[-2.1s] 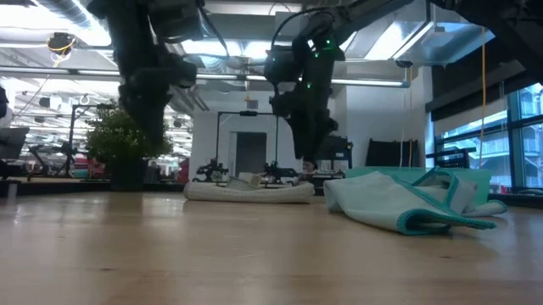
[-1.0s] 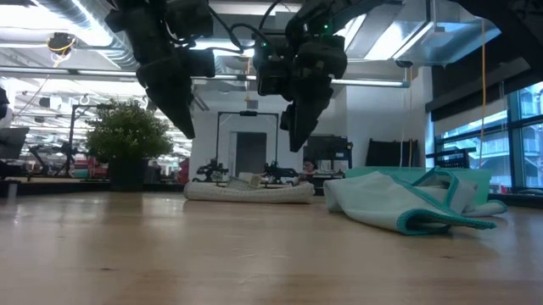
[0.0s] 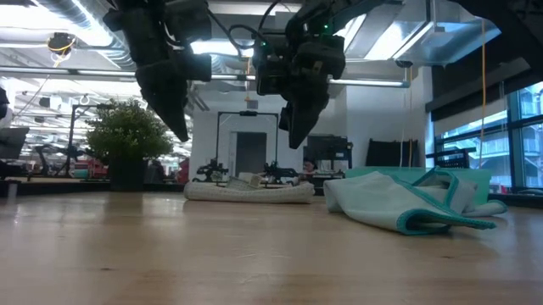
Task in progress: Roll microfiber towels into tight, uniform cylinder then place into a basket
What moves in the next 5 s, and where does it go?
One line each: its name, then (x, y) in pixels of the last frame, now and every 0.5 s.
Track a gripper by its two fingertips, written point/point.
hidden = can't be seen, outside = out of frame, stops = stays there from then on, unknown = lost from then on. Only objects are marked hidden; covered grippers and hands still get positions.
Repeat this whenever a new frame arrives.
robot's left gripper: (186, 140)/(186, 139) (155, 162)/(153, 161) (153, 163)/(152, 162) (162, 161)/(161, 160) (165, 160)/(165, 159) (165, 160)/(165, 159) (165, 160)/(165, 159) (165, 160)/(165, 159) (178, 155)/(177, 153) (186, 152)/(183, 151) (187, 152)/(184, 151)
robot's right gripper: (296, 140)/(293, 146) (308, 150)/(306, 155) (306, 136)/(303, 140) (299, 175)/(295, 176) (298, 177)/(294, 178) (296, 177)/(292, 177) (294, 176)/(289, 177) (302, 200)/(295, 198) (298, 206)/(296, 205) (292, 196)/(292, 196) (288, 160)/(288, 161)

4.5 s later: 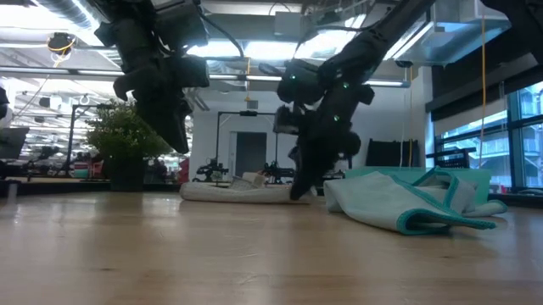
white waffle-weave towel: (247, 191) (254, 182) (261, 178) (267, 186) (271, 190) stops
robot's left gripper: (186, 152)/(183, 151) (187, 152)/(184, 151) (187, 152)/(184, 152) (188, 152)/(185, 151) (210, 156)/(209, 156) (211, 177)/(212, 177) (208, 180)/(207, 181) (213, 181)/(210, 183) (220, 183)/(219, 184) (237, 173)/(237, 173) (236, 194)/(236, 194)
robot's right gripper: (292, 196)/(292, 196) (288, 160)/(288, 161) (291, 154)/(291, 155) (310, 185)/(310, 185) (310, 185)/(310, 185) (308, 185)/(308, 185) (307, 184)/(307, 185) (305, 184)/(306, 184) (305, 184)/(305, 184) (311, 188)/(311, 188) (310, 187)/(311, 189)

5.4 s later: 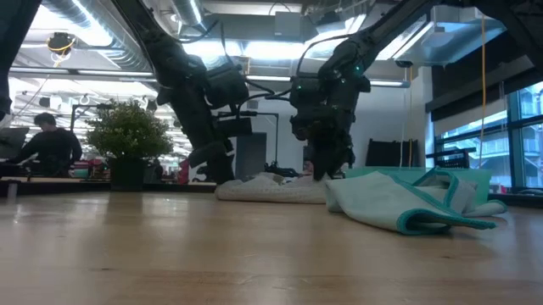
white waffle-weave towel: (272, 190) (272, 190) (275, 188) (275, 188) (275, 188) (271, 190) (260, 191) (254, 191) stops
robot's left gripper: (235, 196)/(235, 196) (236, 194)/(236, 194) (246, 180)/(246, 180) (247, 177)/(247, 178) (243, 175)/(243, 178) (226, 146)/(227, 146) (206, 112)/(207, 111) stops
robot's right gripper: (316, 178)/(320, 183) (301, 150)/(304, 156) (310, 185)/(312, 187) (314, 199)/(316, 200) (314, 199)/(316, 201) (309, 199)/(310, 200) (294, 191)/(290, 192) (302, 176)/(296, 178) (305, 183)/(298, 183) (305, 195)/(297, 194) (305, 205)/(298, 203)

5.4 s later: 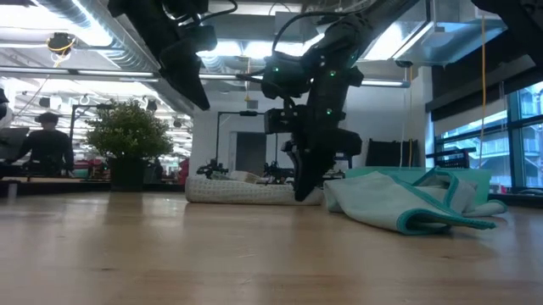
white waffle-weave towel: (255, 191) (260, 179) (266, 181) (269, 177) (270, 175) (270, 176) (270, 178) (276, 180) (281, 183) (278, 186) (280, 181)
robot's left gripper: (207, 108)/(208, 107) (207, 108)/(208, 107) (207, 108)/(208, 107) (208, 106)/(208, 105) (199, 133)/(198, 133) (220, 166)/(219, 168) (231, 157)/(232, 158) (249, 171)/(250, 172) (231, 147)/(231, 147) (233, 139)/(232, 138) (231, 189)/(229, 189)
robot's right gripper: (302, 204)/(301, 204) (289, 156)/(289, 157) (305, 166)/(305, 167) (295, 161)/(295, 162) (289, 150)/(289, 151) (288, 153)/(288, 154) (289, 155)/(289, 156) (295, 156)/(296, 157) (316, 161)/(316, 162) (329, 164)/(328, 165) (327, 155)/(326, 155)

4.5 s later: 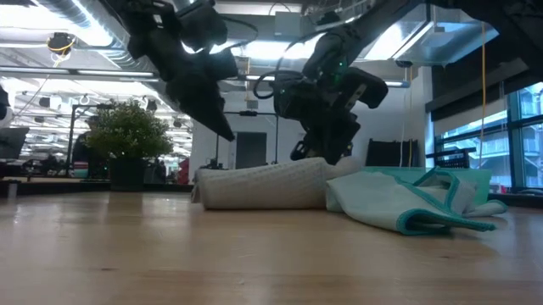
robot's left gripper: (233, 139)/(232, 138) (231, 189)/(229, 189) (227, 199)/(223, 200) (226, 197)/(222, 199) (221, 154)/(219, 155) (243, 156)/(240, 155) (236, 182)/(234, 182) (244, 167)/(243, 166) (241, 195)/(240, 196) (235, 199)/(235, 199) (229, 202)/(228, 201)
robot's right gripper: (329, 164)/(328, 165) (327, 155)/(326, 155) (316, 147)/(316, 148) (310, 165)/(310, 165) (312, 170)/(312, 171) (312, 170)/(312, 171) (313, 170)/(312, 171) (312, 169)/(312, 170) (312, 170)/(312, 172) (315, 183)/(316, 190) (312, 143)/(312, 149)

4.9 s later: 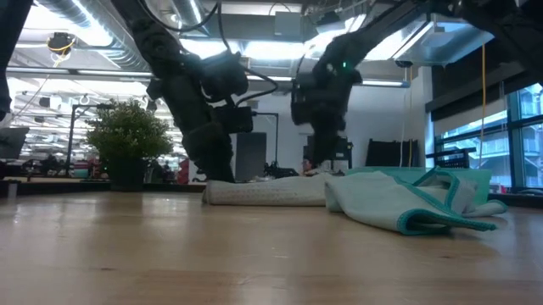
robot's left gripper: (230, 201)/(229, 201) (228, 201)/(228, 201) (234, 197)/(234, 197) (237, 196)/(237, 195) (233, 198)/(231, 197) (218, 204)/(213, 204) (227, 201)/(222, 201) (235, 197)/(231, 197) stops
robot's right gripper: (315, 156)/(316, 163) (318, 99)/(312, 107) (325, 101)/(316, 109) (317, 95)/(309, 104) (307, 90)/(299, 99) (307, 90)/(299, 99) (306, 90)/(299, 99) (306, 90)/(299, 99) (306, 90)/(299, 99) (305, 93)/(298, 101) (305, 95)/(297, 110)

